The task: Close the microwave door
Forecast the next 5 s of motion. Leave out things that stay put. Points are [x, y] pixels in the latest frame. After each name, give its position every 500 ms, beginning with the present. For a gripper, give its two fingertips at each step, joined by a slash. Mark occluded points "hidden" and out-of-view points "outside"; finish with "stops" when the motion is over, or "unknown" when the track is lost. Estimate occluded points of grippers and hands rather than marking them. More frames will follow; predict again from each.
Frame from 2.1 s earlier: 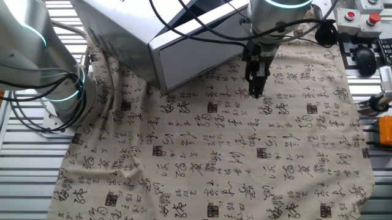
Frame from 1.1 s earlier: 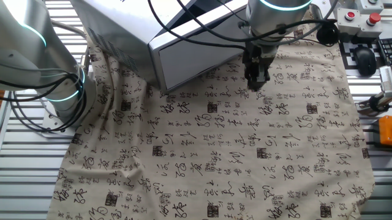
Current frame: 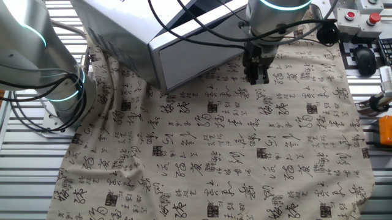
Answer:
gripper: [249, 80]/[249, 80] [248, 75]/[248, 75] [245, 61]/[245, 61] [245, 61]/[245, 61] [249, 60]/[249, 60] [265, 44]/[265, 44] [265, 44]/[265, 44] [265, 39]/[265, 39] [261, 26]/[261, 26] [254, 13]/[254, 13] [246, 4]/[246, 4]

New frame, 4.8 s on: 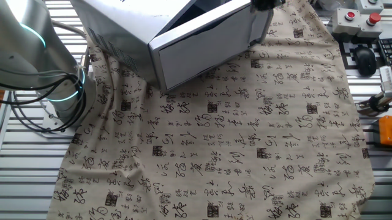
silver microwave door: [210, 42] [204, 37] [201, 34] [201, 34] [199, 32] [196, 31] stops
gripper: [253, 12]/[253, 12] [244, 1]/[244, 1] outside outside outside outside outside [239, 8]/[239, 8] [239, 9]/[239, 9] [240, 30]/[240, 30] [250, 51]/[250, 51]

